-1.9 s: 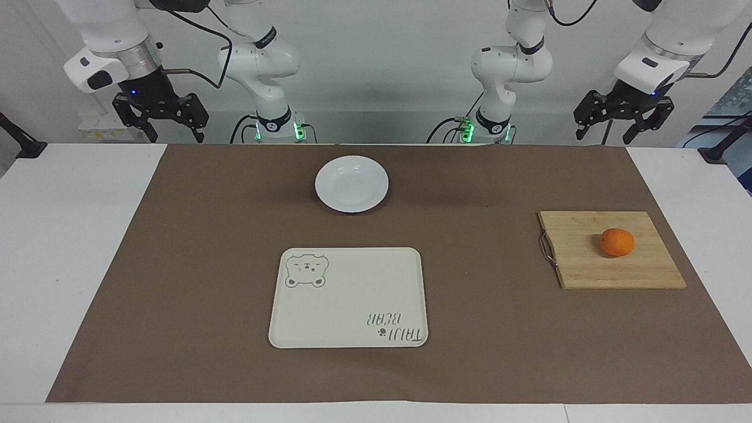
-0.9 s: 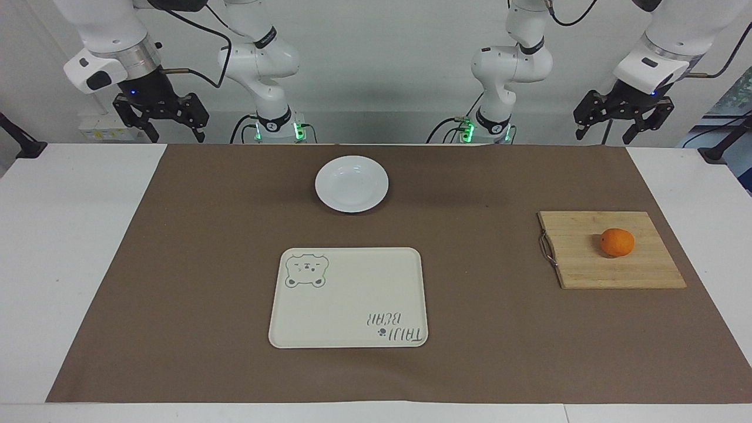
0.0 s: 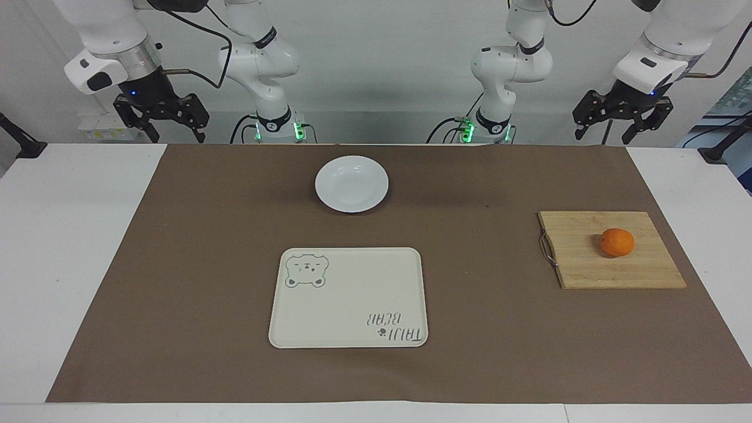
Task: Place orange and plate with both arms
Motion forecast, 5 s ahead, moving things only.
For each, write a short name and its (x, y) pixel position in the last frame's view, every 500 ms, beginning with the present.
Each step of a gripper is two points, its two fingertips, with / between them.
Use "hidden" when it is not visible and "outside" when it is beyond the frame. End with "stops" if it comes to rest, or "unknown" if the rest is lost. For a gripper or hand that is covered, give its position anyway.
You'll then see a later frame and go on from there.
orange: (617, 242) (617, 242) (617, 242) (617, 242) (617, 242) (617, 242) (617, 242) (617, 242) (617, 242) (619, 243) (595, 238)
robot's left gripper: (581, 136)/(625, 139) (582, 136)/(626, 139) (581, 136)/(625, 140) (589, 142)/(635, 145) (636, 163)/(683, 167) (638, 204)/(680, 211) (629, 233)/(666, 242) (614, 243)/(648, 252) (604, 243)/(637, 252) (608, 244)/(635, 251) (586, 232)/(614, 241)

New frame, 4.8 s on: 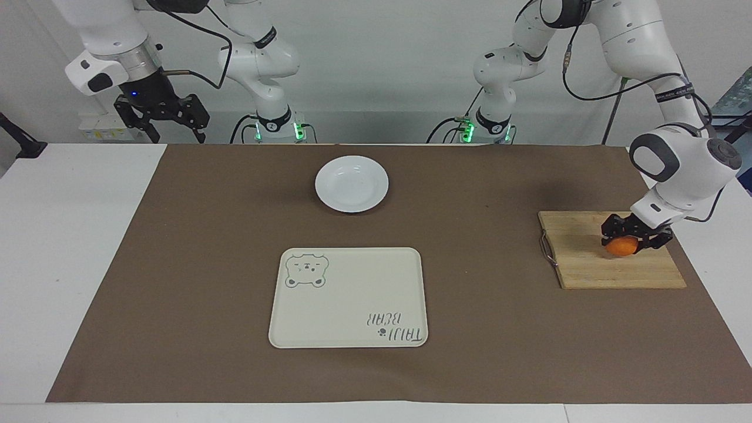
orange: (622, 242) (546, 231) (464, 220) (385, 198) (351, 189) stops
robot's left gripper: (603, 237)/(631, 245) (532, 231)/(559, 238) (450, 225)/(477, 227) (369, 203)/(394, 206) (337, 194)/(361, 197) (334, 192)/(361, 195) (338, 186)/(368, 190) (383, 189)/(416, 193) (472, 200)/(508, 206) (536, 163)/(576, 172) (563, 134)/(608, 141)
robot's right gripper: (158, 139)/(200, 139) (158, 139)/(200, 139) (158, 139)/(201, 140) (158, 139)/(201, 140) (158, 139)/(201, 140) (158, 139)/(201, 140) (162, 138)/(205, 138) (186, 148)/(224, 144) (216, 169)/(249, 163) (248, 178)/(275, 169) (267, 189)/(290, 176)

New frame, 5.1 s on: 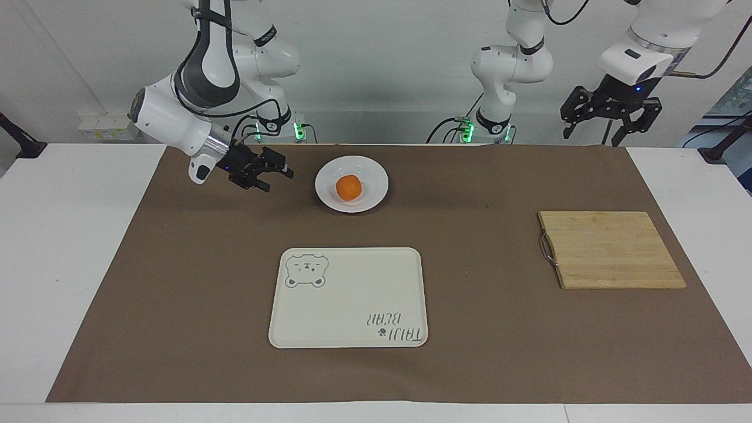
robot's left gripper: (569, 135)/(614, 142) (585, 141)/(629, 146) (577, 143)/(620, 149) (570, 139)/(613, 145) stops
robot's right gripper: (270, 189)/(292, 176) (283, 191)/(301, 177) (294, 192)/(309, 176) (310, 194)/(323, 177) (314, 190)/(327, 175) (316, 188)/(329, 173) (320, 187)/(330, 176) (325, 185)/(329, 180) stops

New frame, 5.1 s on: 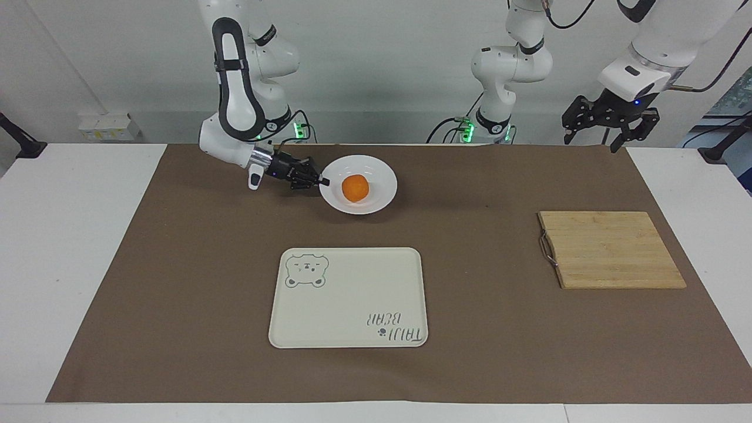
orange: (355, 188) (355, 197) (354, 208) (351, 234) (348, 286) (347, 305) stops
white plate: (358, 184) (358, 193) (358, 205) (357, 229) (355, 280) (354, 298) stops
robot's right gripper: (328, 185)/(329, 184) (327, 195)/(327, 194) (324, 213)/(325, 213) (320, 241)/(321, 240) (318, 273)/(318, 273) (320, 288)/(320, 287) (322, 288)/(323, 288) (321, 287)/(322, 287) (320, 287)/(322, 287) (309, 289)/(322, 283) (288, 286)/(310, 278)

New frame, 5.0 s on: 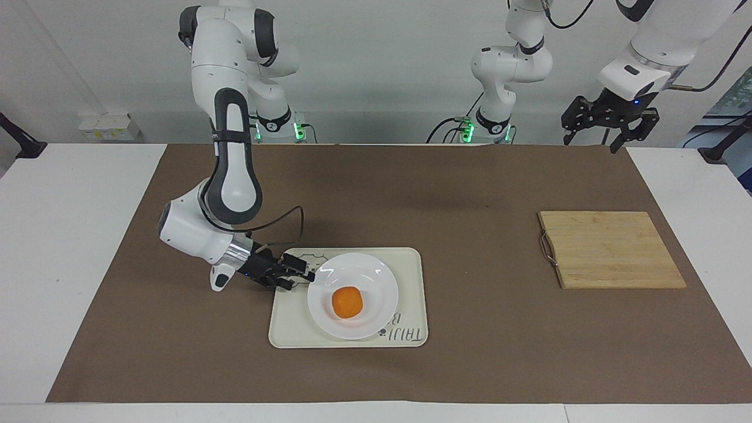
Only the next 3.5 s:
robot's right gripper: (290, 286)/(311, 278) (263, 281)/(292, 275) (233, 259)/(269, 257) (203, 225)/(241, 224) (174, 198)/(214, 199) (155, 163)/(195, 165) (148, 135)/(188, 138) (149, 138)/(190, 141)

